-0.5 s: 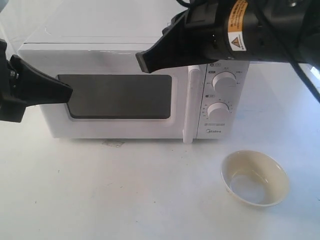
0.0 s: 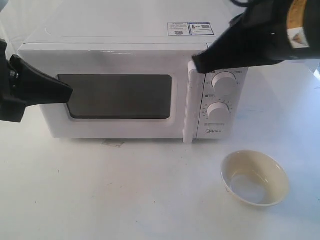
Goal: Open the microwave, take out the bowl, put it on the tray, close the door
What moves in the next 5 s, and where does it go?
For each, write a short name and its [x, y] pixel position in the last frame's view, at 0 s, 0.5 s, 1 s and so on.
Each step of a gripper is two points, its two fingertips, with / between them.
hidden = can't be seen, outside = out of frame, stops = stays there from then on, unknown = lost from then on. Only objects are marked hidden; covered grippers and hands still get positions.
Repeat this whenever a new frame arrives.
robot's left gripper: [32, 97]/[34, 98] [32, 97]/[34, 98] [32, 97]/[34, 98] [32, 97]/[34, 98] [32, 97]/[34, 98] [32, 97]/[34, 98] [32, 97]/[34, 98] [18, 89]/[20, 90] outside outside outside
robot's right gripper: [228, 39]/[228, 39] outside outside outside outside outside stops

